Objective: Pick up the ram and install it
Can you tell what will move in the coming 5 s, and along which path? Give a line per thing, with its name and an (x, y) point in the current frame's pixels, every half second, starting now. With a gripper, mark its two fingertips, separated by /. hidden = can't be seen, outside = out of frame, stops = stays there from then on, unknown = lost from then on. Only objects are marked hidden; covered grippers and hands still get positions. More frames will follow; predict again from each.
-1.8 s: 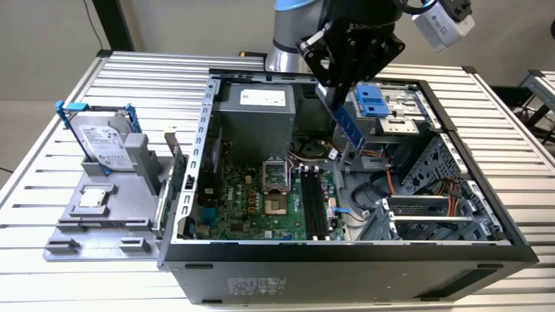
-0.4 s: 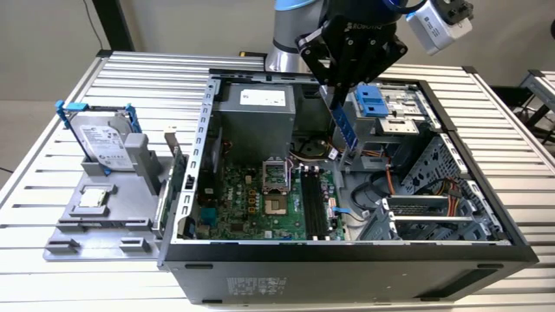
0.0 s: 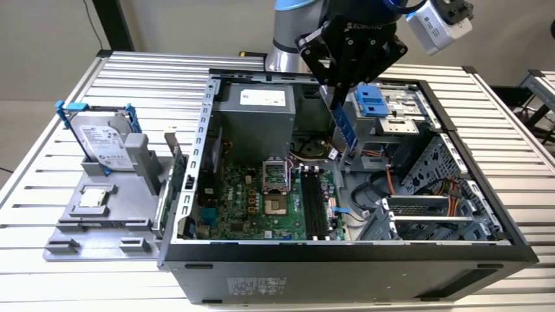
blue RAM stick: (339, 116) (342, 117) (344, 118) (346, 119) (347, 120) (347, 121) (347, 122) (346, 125) (346, 128) (345, 131) (344, 133)
gripper: (334, 105)/(334, 105) (336, 105)/(336, 105) (340, 106)/(340, 106) (343, 108)/(343, 108) (343, 109)/(343, 109) (343, 109)/(343, 109) (342, 111)/(342, 111) (341, 114)/(341, 114) (341, 117)/(341, 117) (340, 119)/(340, 119) (339, 121)/(339, 121)

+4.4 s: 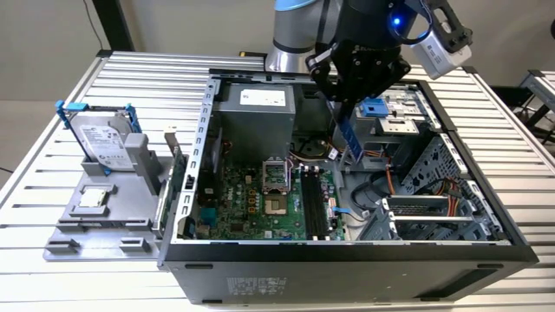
blue RAM stick: (345, 131) (345, 133) (344, 135) (343, 136) (343, 138) (343, 139) (342, 141) (342, 143) (341, 146) (340, 148) (339, 151)
gripper: (340, 118)/(340, 118) (339, 121)/(339, 121) (339, 122)/(339, 122) (338, 124)/(338, 124) (338, 126)/(338, 126) (337, 127)/(337, 127) (337, 129)/(337, 129) (336, 131)/(336, 131) (335, 134)/(335, 134) (335, 136)/(335, 136) (334, 139)/(334, 139)

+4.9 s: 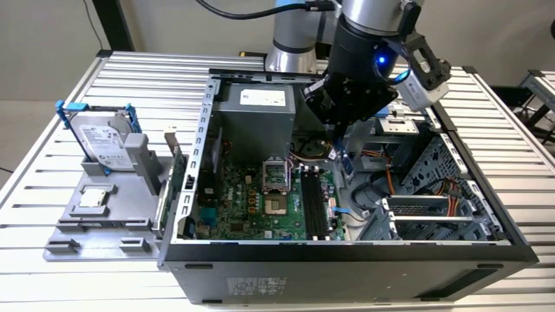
blue RAM stick: (339, 150) (338, 153) (337, 157) (336, 161) (335, 164) (334, 167) (332, 169) (331, 171) (329, 173) (329, 177) (328, 181)
gripper: (334, 138)/(334, 138) (333, 141)/(333, 141) (332, 145)/(332, 145) (331, 148)/(331, 148) (330, 152)/(330, 152) (329, 156)/(329, 156) (329, 159)/(329, 159) (328, 160)/(328, 160) (328, 163)/(328, 163) (327, 166)/(327, 166) (326, 169)/(326, 169)

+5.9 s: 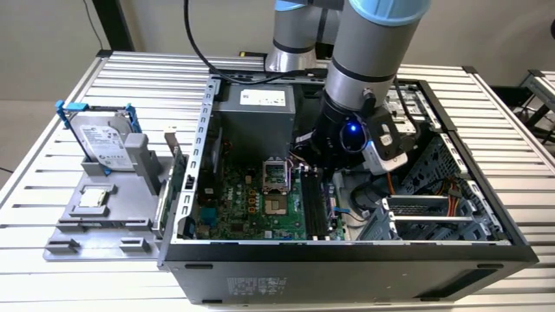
blue RAM stick: (326, 187) (326, 189) (325, 192) (324, 194) (324, 195) (324, 196) stops
gripper: (325, 177)/(325, 177) (325, 180)/(325, 180) (325, 181)/(325, 181) (324, 184)/(324, 184) (325, 186)/(325, 186) (324, 188)/(324, 188) stops

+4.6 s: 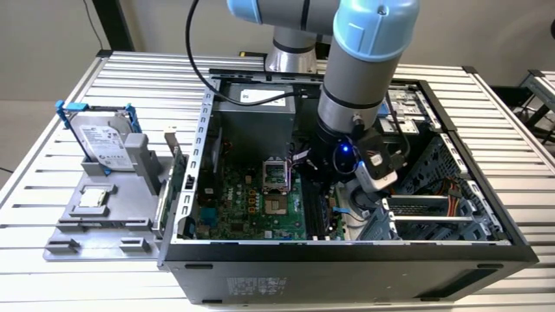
gripper: (322, 191)/(322, 191) (322, 191)/(322, 191) (322, 191)/(322, 191) (321, 192)/(321, 192) (321, 194)/(321, 194) (321, 194)/(321, 194) (345, 190)/(299, 190) (346, 188)/(299, 187) (349, 181)/(301, 180) (325, 182)/(325, 182) (325, 181)/(325, 181)

